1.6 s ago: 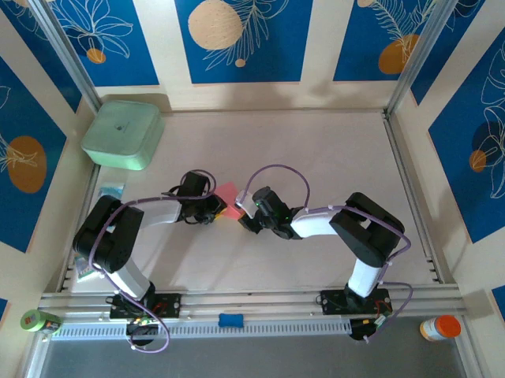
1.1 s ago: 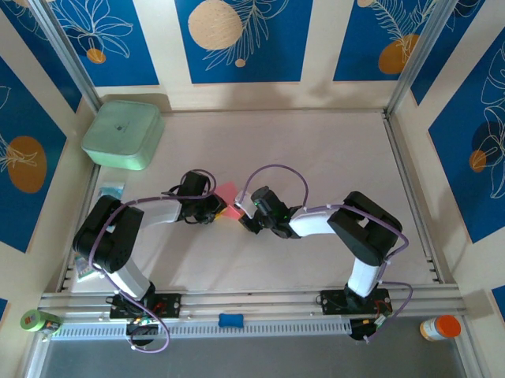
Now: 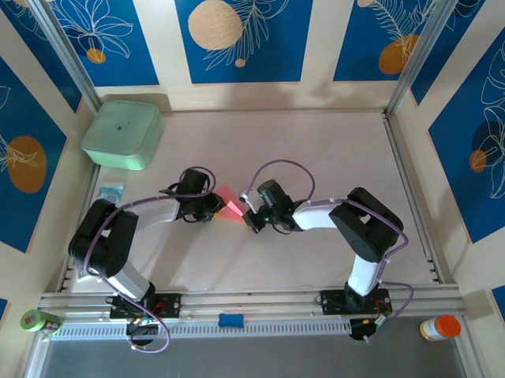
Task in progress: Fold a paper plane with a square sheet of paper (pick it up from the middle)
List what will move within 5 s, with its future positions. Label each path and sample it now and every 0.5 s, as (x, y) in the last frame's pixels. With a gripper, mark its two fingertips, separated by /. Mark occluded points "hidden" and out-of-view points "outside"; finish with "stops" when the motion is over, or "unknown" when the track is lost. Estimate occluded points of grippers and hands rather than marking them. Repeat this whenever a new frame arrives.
robot's left gripper: (220, 212)/(224, 208) (224, 207)/(228, 203) (225, 210)/(231, 204) (226, 213)/(232, 207) (224, 215)/(232, 209) (224, 216)/(232, 209) (224, 216)/(232, 210) (224, 216)/(232, 209) (222, 203)/(230, 196) (232, 207)/(235, 204) (235, 207)/(238, 204)

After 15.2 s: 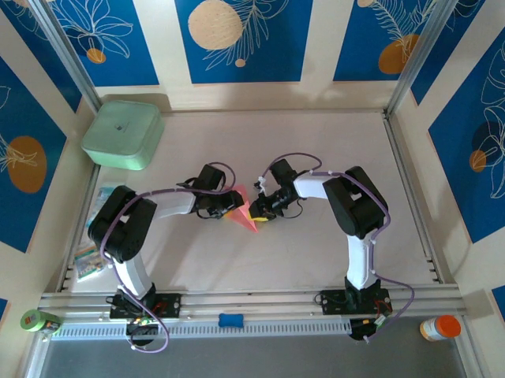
robot's left gripper: (231, 212)/(241, 206) (232, 211)/(242, 206) (235, 202)/(242, 198) (245, 204)/(247, 203) stops

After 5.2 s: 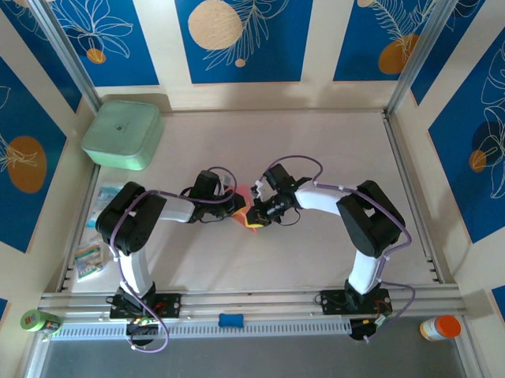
pink folded paper: (240, 206) (240, 206) (240, 206) (240, 206) (243, 210) (245, 213) stops
robot's right gripper: (248, 224)/(248, 224) (250, 226)/(250, 226) (251, 226)/(251, 226) (251, 228)/(251, 228) (257, 232)/(257, 232) (262, 235)/(262, 235) (262, 235)/(262, 235) (258, 224)/(260, 224) (253, 223)/(253, 223) stops

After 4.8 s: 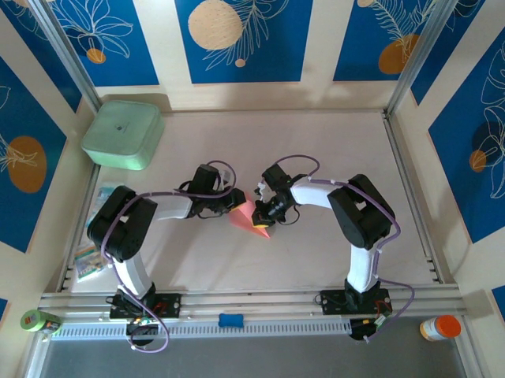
robot's left gripper: (242, 204)/(247, 201) (247, 211)/(250, 209) (246, 211)/(249, 209) (245, 211)/(248, 209) (245, 211)/(248, 209) (244, 211)/(247, 209) (250, 208)/(254, 206) (250, 214)/(254, 212) (235, 205)/(238, 204) (215, 193)/(218, 191) (235, 196)/(239, 195)
robot's right gripper: (256, 225)/(256, 225) (255, 226)/(256, 226) (255, 226)/(255, 226) (264, 238)/(264, 238) (263, 227)/(263, 227) (261, 229)/(261, 229) stops

